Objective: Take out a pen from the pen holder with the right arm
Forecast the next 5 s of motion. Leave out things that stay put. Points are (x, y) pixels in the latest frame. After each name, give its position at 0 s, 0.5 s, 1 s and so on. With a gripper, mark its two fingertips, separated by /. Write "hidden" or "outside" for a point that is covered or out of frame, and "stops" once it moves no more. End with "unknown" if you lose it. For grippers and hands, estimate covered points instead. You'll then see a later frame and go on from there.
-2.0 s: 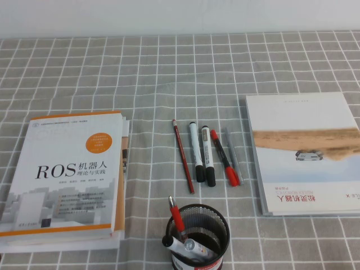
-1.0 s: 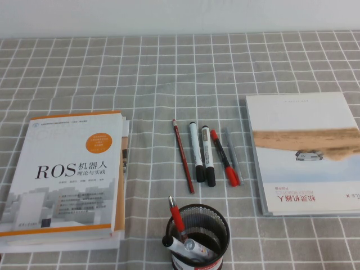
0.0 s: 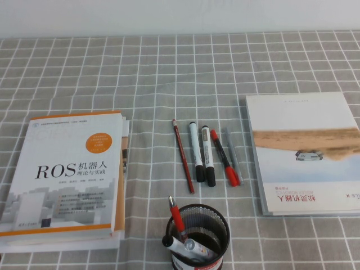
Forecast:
white paint marker: (201, 251) (201, 251) (201, 251) (201, 251) (201, 251) (200, 250) (199, 248) (191, 242) stops
black robot gripper: outside outside (312, 149)/(325, 179) (219, 181)/(249, 254) (226, 206)/(207, 237) (205, 213)/(193, 242) (185, 220)/(180, 248) (183, 222)/(179, 254) (182, 222)/(168, 255) (182, 230)/(162, 259) (179, 225)/(157, 252)

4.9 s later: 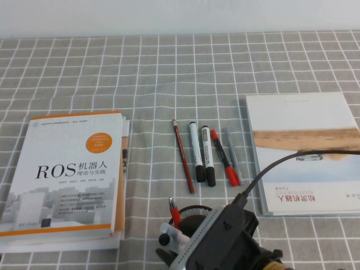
white marker with black cap: (185, 253) (186, 255) (188, 254) (189, 254) (188, 250) (198, 221) (215, 177) (232, 133) (184, 134) (165, 145) (171, 149)
white paint marker: (191, 244) (190, 246) (190, 248) (188, 249) stops
black robot gripper: (179, 224)/(156, 251) (179, 228)/(157, 255) (176, 230)/(161, 248) (174, 231)/(162, 244) (171, 226)/(159, 238) (183, 196)/(173, 207) (206, 152)/(198, 159) (229, 107)/(223, 111) (183, 105)/(170, 106) (163, 117)/(151, 121) (170, 119)/(158, 124)

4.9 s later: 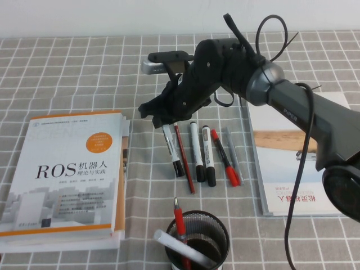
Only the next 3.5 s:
white marker with black cap: (172, 148) (166, 150) (162, 151) stops
black robot gripper: (168, 121)/(156, 125) (179, 111)/(165, 116) (202, 114)/(190, 121) (273, 171)/(274, 182) (324, 193)/(332, 211) (336, 174)/(343, 199) outside outside

